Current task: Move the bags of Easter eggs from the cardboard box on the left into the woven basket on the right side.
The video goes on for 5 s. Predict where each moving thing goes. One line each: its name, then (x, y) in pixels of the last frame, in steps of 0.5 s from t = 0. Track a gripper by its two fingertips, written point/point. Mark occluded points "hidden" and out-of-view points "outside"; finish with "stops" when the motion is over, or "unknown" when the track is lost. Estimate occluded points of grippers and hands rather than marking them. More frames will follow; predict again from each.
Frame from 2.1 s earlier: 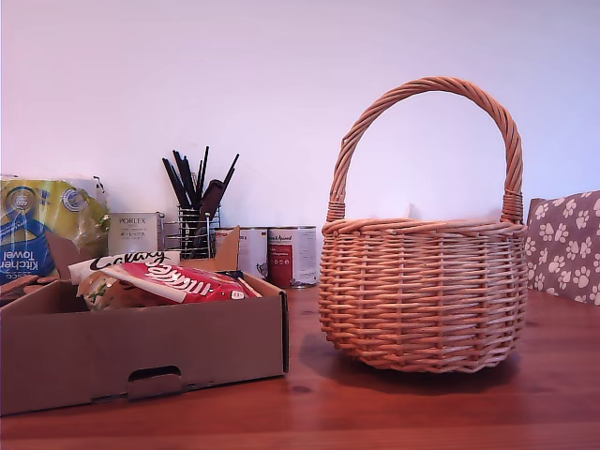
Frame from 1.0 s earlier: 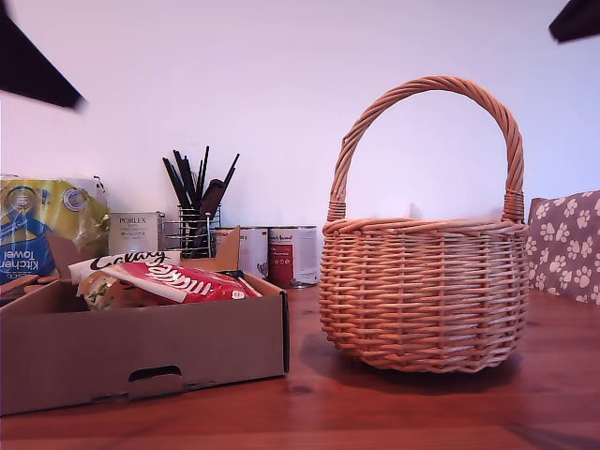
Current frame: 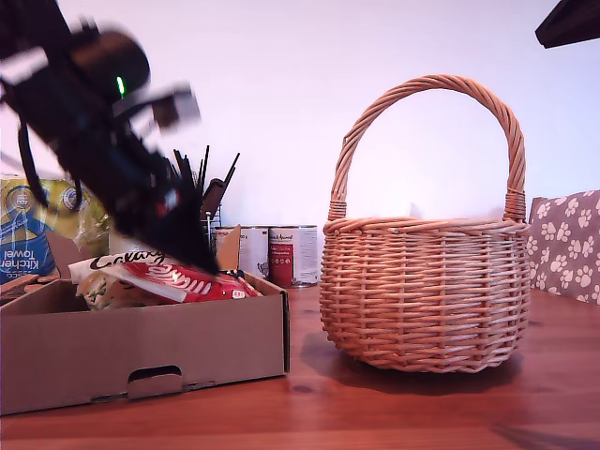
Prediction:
red Maltesers bag: (182, 286) (188, 293) (189, 282) (237, 242) (319, 188) (401, 134) (397, 236) stops
left gripper: (214, 276)/(210, 264) (205, 300)/(196, 289) (199, 283)/(194, 275) (245, 237)/(239, 232) (323, 180)/(317, 176) (401, 122)/(394, 120) (426, 145)/(417, 150) (363, 116)/(354, 122) (293, 168)/(281, 169) (223, 221)/(208, 217) (169, 281)/(149, 273)
right gripper: (545, 48)/(536, 34) (544, 47)/(536, 33) (544, 47)/(535, 33) (544, 46)/(535, 32) (543, 46)/(535, 31) (543, 45)/(534, 30) (542, 43)/(533, 27) (542, 43)/(533, 27) (540, 42)/(531, 26) stops

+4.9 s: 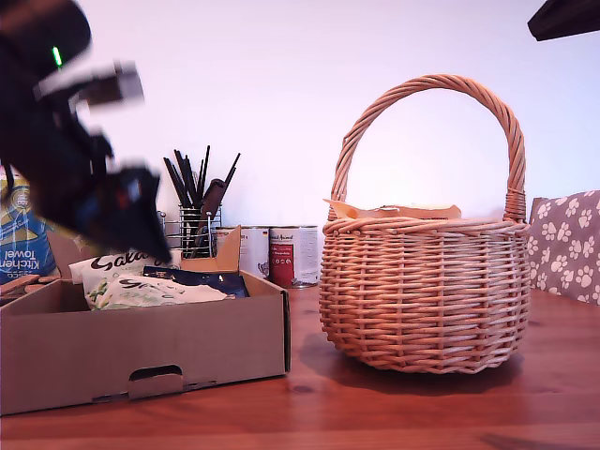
white and green chocolate egg bag: (157, 303) (151, 307) (139, 307) (149, 300) (188, 289) (227, 278) (252, 274) (257, 278) (264, 278) (281, 240) (312, 146)
white Galaxy bag: (130, 291) (130, 291) (126, 291) (119, 293) stops
cardboard box: (143, 326) (143, 327) (151, 328) (164, 330) (167, 330) (170, 329) (172, 329) (174, 329) stops
left gripper: (167, 262)/(150, 255) (167, 321)/(143, 313) (156, 326)/(139, 319) (171, 294)/(159, 290) (223, 219)/(209, 222) (276, 144)/(259, 153) (302, 141)/(277, 151) (289, 244)/(246, 247) (278, 286)/(248, 289) (282, 245)/(271, 252) (306, 140)/(296, 152)
right gripper: (536, 40)/(528, 24) (534, 43)/(525, 27) (529, 53)/(520, 37) (527, 62)/(518, 46) stops

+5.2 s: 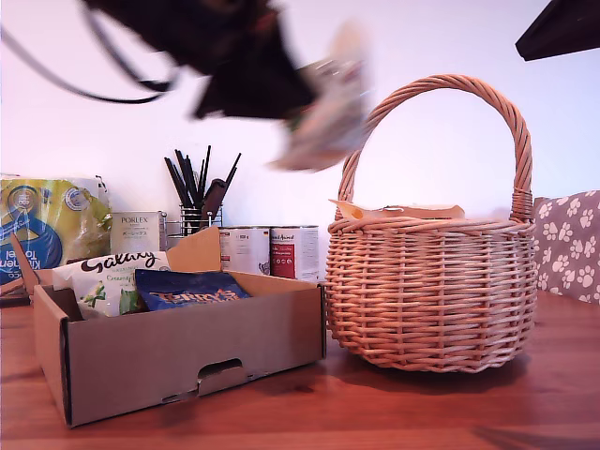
white and green chocolate egg bag: (324, 108) (420, 105) (437, 135) (450, 159) hidden hidden hidden hidden hidden hidden hidden
left gripper: (316, 98)/(306, 112) (416, 112)/(407, 121) (445, 139)/(431, 145) (467, 161)/(446, 166) (461, 170)/(427, 173) (418, 140)/(396, 141) (349, 134)/(338, 131) (202, 204)/(195, 196) (147, 213)/(142, 210) (123, 256)/(117, 250) (138, 294)/(133, 285)

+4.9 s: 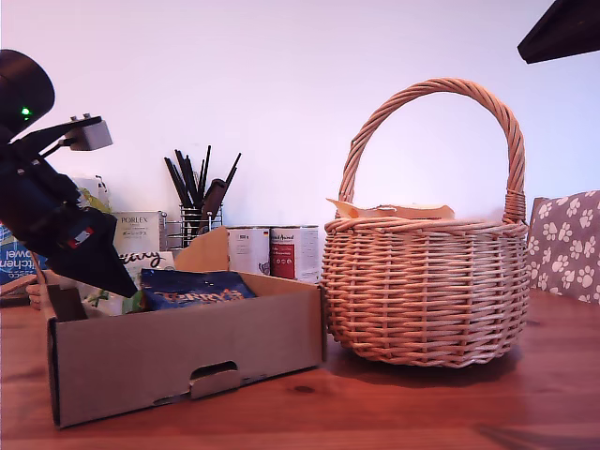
white Galaxy bag: (122, 296) (137, 298) (136, 299) (131, 301) (130, 302) (127, 296) (142, 205) (232, 117) (372, 136) (416, 163) (409, 185)
blue Terry's mini eggs bag: (202, 305) (220, 307) (221, 307) (221, 307) (220, 305) (220, 300) (217, 310) (213, 323) stops
cardboard box: (181, 329) (196, 334) (196, 334) (195, 334) (190, 335) (183, 335) stops
left gripper: (136, 294)/(130, 285) (146, 293)/(145, 284) (147, 278)/(145, 271) (144, 298)/(143, 288) (156, 316)/(154, 305) (154, 319)/(152, 312) (152, 216)/(146, 213) (239, 119)/(227, 123) (378, 132)/(363, 142) (417, 151)/(398, 164) (429, 147)/(399, 168)

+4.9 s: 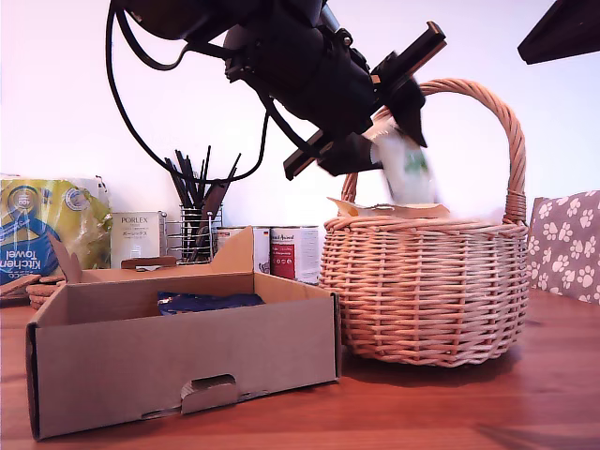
red Maltesers bag: (395, 233) (392, 237) (391, 237) (391, 237) (391, 237) (391, 237) (391, 237) (392, 237) (395, 236) (402, 236) (412, 237)
white Galaxy bag: (405, 176) (423, 221) (427, 230) (427, 230) (427, 230) (427, 230) (427, 230) (428, 230) (430, 230) (435, 230) (442, 230)
blue Terry's mini eggs bag: (213, 323) (213, 323) (213, 323) (213, 323) (213, 323) (213, 323) (213, 323) (220, 324) (233, 324) (243, 314) (257, 289)
cardboard box: (183, 335) (183, 335) (183, 335) (183, 335) (183, 335) (183, 335) (183, 335) (188, 335) (198, 336) (205, 335) (214, 333)
woven basket: (425, 256) (423, 256) (423, 256) (423, 256) (423, 256) (423, 256) (423, 256) (424, 256) (427, 256) (432, 256) (439, 256)
left gripper: (426, 147)/(396, 168) (443, 148)/(411, 169) (376, 136)/(360, 146) (312, 145)/(289, 158) (264, 170)/(216, 197) (235, 214)/(169, 250) (235, 285)/(159, 322) (249, 306)/(167, 336) (279, 305)/(194, 336) (288, 294)/(214, 324) (278, 273)/(234, 289)

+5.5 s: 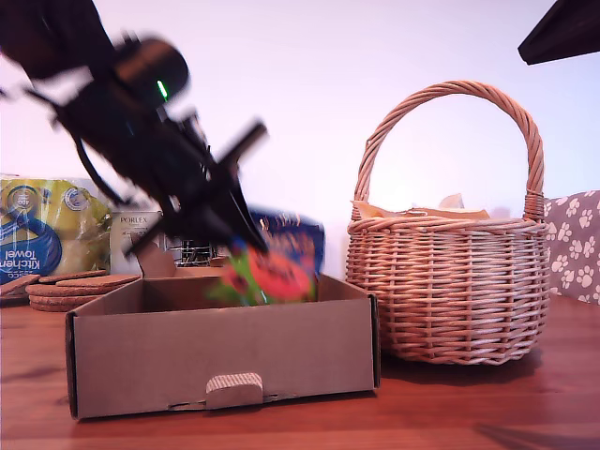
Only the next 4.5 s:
blue Terry's mini eggs bag: (272, 264) (335, 217) (398, 171) (422, 158) (444, 176) (464, 172) (463, 171) (457, 172) stops
left gripper: (267, 251)/(253, 255) (323, 200)/(310, 202) (380, 150)/(367, 150) (409, 144)/(396, 141) (438, 169)/(422, 169) (459, 162)/(432, 175) (375, 157)/(354, 168) (265, 154)/(255, 161) (103, 91)/(96, 98) outside
right gripper: (527, 65)/(518, 49) (536, 71)/(527, 56) (546, 78)/(535, 63) (555, 61)/(544, 45) (558, 55)/(546, 39) (559, 56)/(546, 40) (552, 54)/(541, 40) (544, 52)/(535, 39) (587, 13)/(579, 4) outside

